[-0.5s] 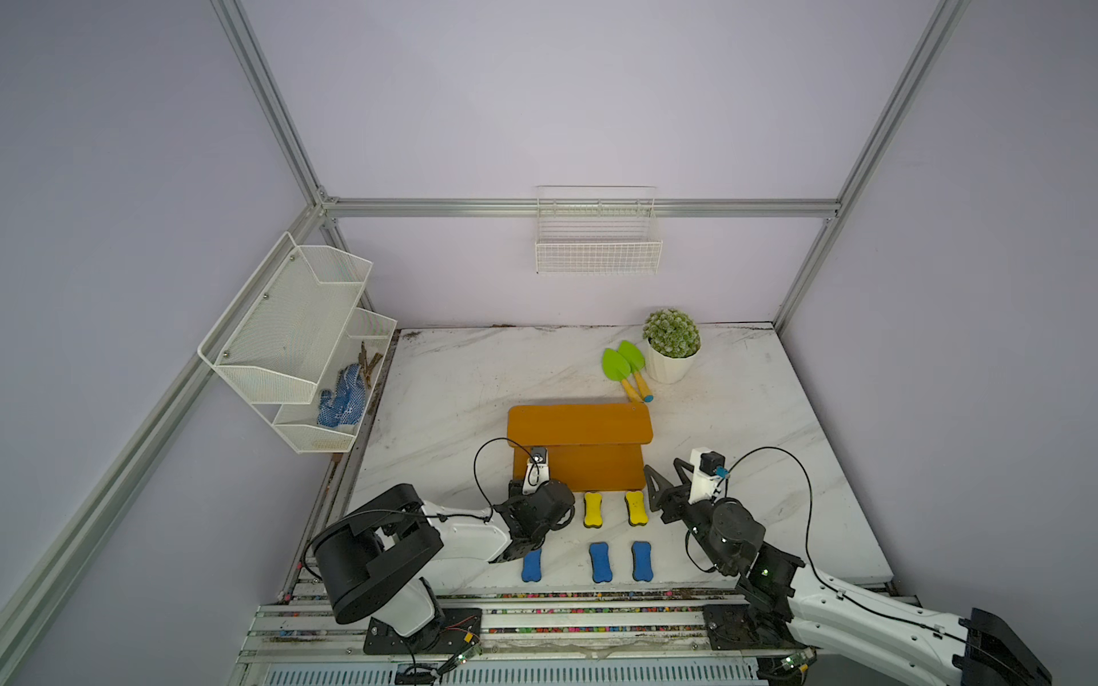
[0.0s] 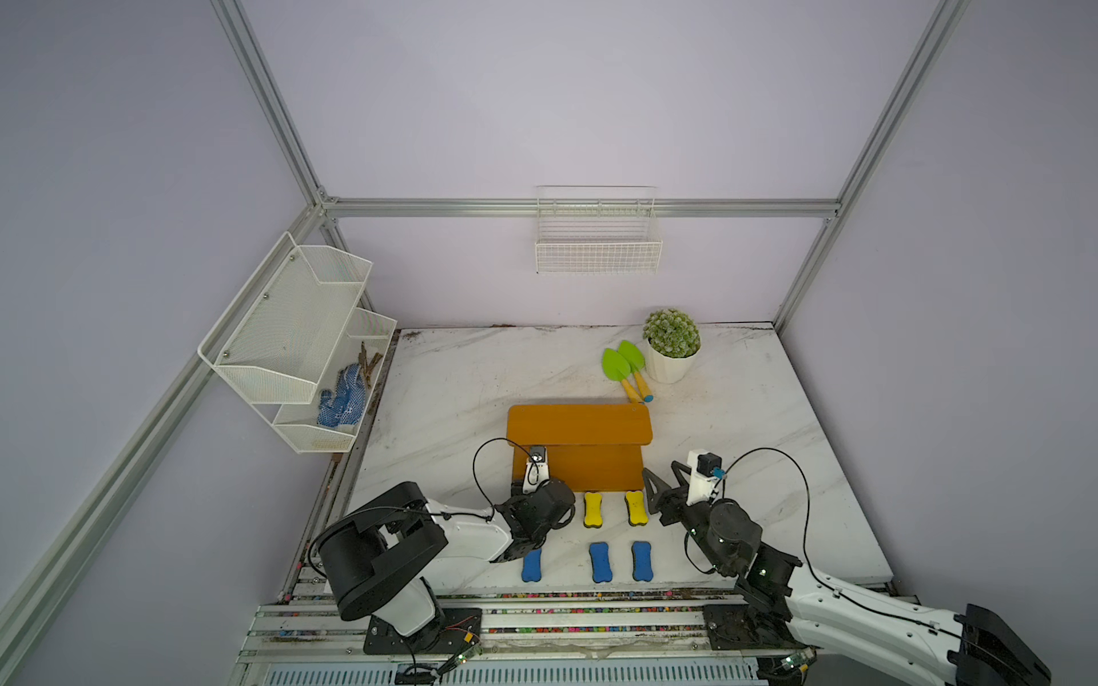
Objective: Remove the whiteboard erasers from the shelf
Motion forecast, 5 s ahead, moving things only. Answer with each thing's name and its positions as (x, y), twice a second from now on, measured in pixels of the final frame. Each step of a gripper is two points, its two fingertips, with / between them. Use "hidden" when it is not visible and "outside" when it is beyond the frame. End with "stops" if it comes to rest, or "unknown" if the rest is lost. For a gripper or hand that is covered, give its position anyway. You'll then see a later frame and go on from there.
robot's left gripper: (529, 478)/(555, 479) (531, 478)/(548, 478) (525, 478)/(539, 478) (520, 506)/(533, 506) (518, 519)/(530, 520) (524, 515)/(536, 515) (522, 514)/(541, 514) (508, 506)/(550, 508) (419, 450)/(470, 445) (412, 430)/(455, 427) (413, 432)/(455, 427)
robot's right gripper: (644, 470)/(672, 464) (643, 471)/(671, 464) (643, 471)/(671, 464) (647, 466)/(674, 460) (649, 467)/(676, 461) (649, 468)/(675, 461) (648, 468)/(675, 462) (653, 465)/(687, 457) (691, 424)/(740, 425) (707, 421)/(751, 427) (707, 405)/(749, 411)

